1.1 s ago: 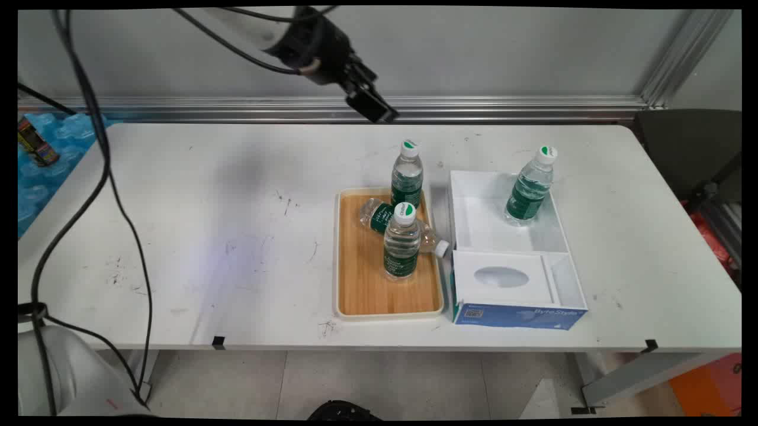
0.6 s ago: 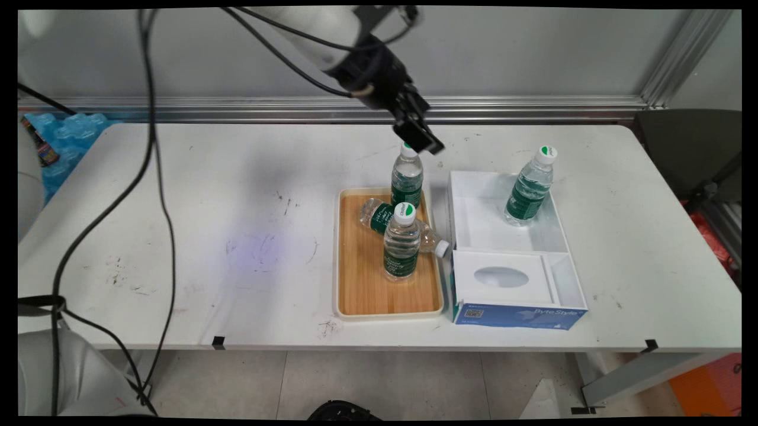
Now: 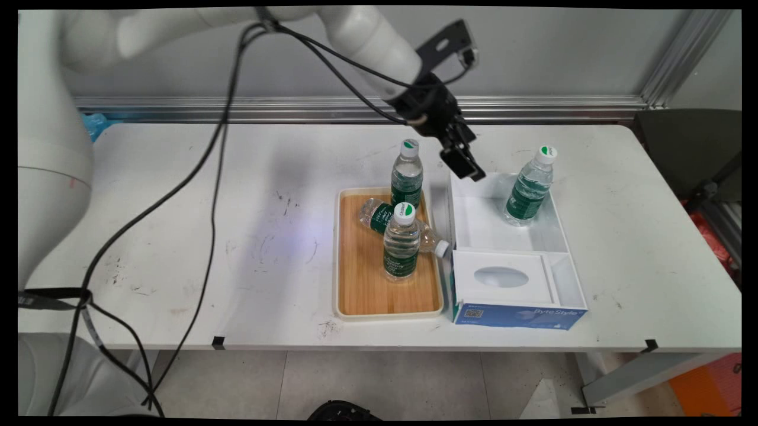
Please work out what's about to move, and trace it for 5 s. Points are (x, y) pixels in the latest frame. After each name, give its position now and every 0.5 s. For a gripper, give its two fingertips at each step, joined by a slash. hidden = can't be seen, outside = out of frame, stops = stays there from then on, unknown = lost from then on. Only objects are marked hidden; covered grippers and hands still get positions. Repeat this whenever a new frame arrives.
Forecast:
water bottle with green label: (529, 189) (529, 189) (529, 189) (530, 188) (532, 182) (534, 175) (514, 155) (488, 132) (456, 115) (386, 135) (369, 154)
robot gripper: (481, 179)/(476, 164) (498, 187)/(496, 172) (516, 195)/(516, 179) (531, 200)/(532, 183) (537, 193)/(535, 177) (542, 187)/(538, 170) (524, 166)/(519, 150) (499, 141)/(494, 125) (468, 122)/(464, 107) (395, 144)/(397, 125) (376, 164)/(379, 144)

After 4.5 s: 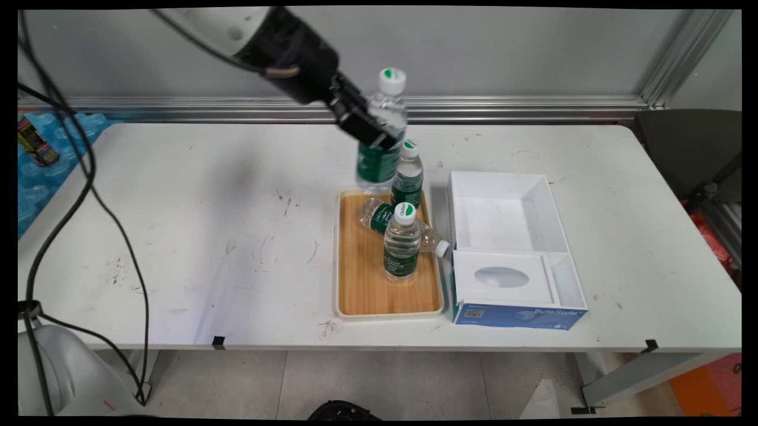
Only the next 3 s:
water bottle with green label: (381, 136) (368, 156) (355, 175) (350, 196) (355, 210) (359, 218) (361, 224)
robot gripper: (390, 146)/(392, 127) (375, 165)/(378, 145) (361, 185)/(365, 164) (354, 205)/(359, 184) (359, 219)/(362, 198) (363, 227)/(366, 207) (366, 234)/(370, 213)

